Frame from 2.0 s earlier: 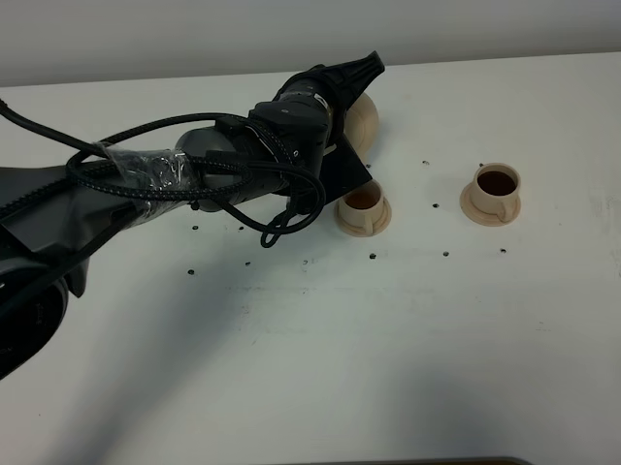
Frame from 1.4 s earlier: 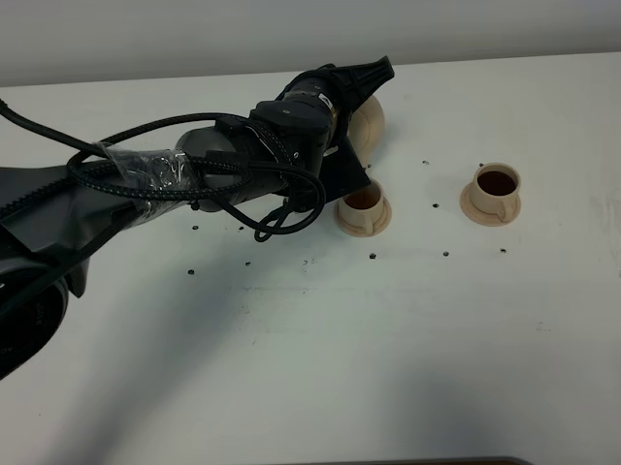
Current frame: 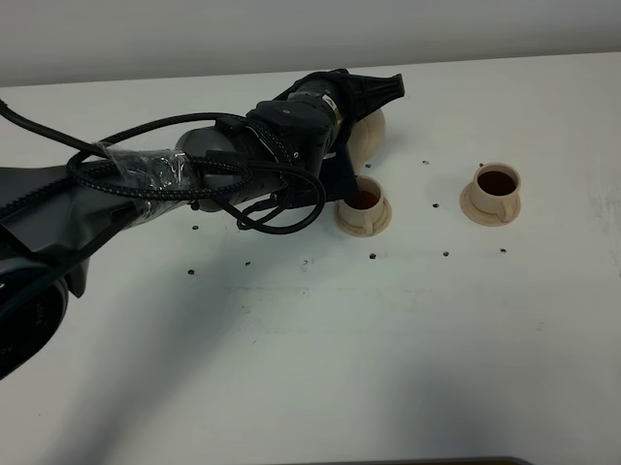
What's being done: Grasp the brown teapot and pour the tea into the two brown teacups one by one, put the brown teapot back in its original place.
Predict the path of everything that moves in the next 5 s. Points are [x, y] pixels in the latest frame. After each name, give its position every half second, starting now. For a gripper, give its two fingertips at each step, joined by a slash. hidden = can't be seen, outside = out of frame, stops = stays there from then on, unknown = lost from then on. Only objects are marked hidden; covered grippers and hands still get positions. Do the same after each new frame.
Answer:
brown teapot: [351, 130] [359, 131] [366, 130] [368, 127] [373, 126] [380, 128] [382, 128] [385, 131] [363, 137] [338, 144] [320, 166]
black gripper: [336, 93]/[349, 89] [346, 91]/[359, 89] [355, 89]/[368, 89] [359, 86]/[373, 87] [366, 84]/[379, 85] [375, 85]/[388, 88] [378, 85]/[391, 88] [380, 88]/[394, 91] [341, 107]/[352, 103] [299, 132]/[308, 123] [275, 180]/[284, 189]

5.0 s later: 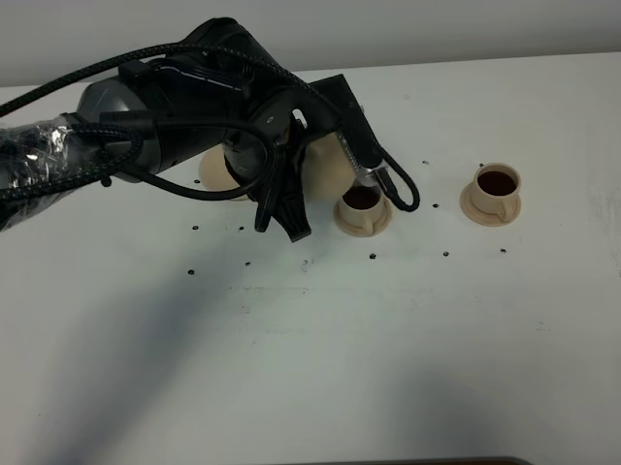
brown teapot: [318, 168] [313, 196] [323, 225] [256, 153] [212, 124] [225, 136] [232, 151] [233, 150] [235, 156] stops
black gripper: [273, 184]/[282, 194] [271, 223]/[282, 231] [282, 254]/[294, 263] [222, 192]/[237, 198] [189, 172]/[205, 174] [206, 179]/[221, 180] [214, 192]/[230, 192] [216, 190]/[232, 190] [213, 190]/[235, 190] [190, 201]/[222, 204] [140, 156]/[177, 160]

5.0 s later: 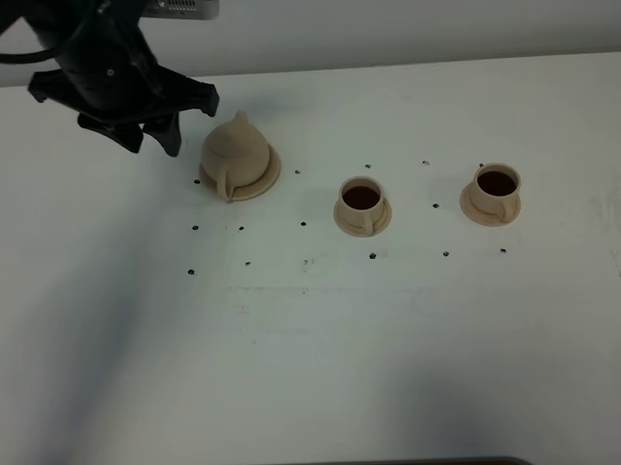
black gripper: [136, 152]/[174, 156] [26, 240]/[71, 244] outside [10, 390]/[10, 426] outside outside outside outside outside outside outside

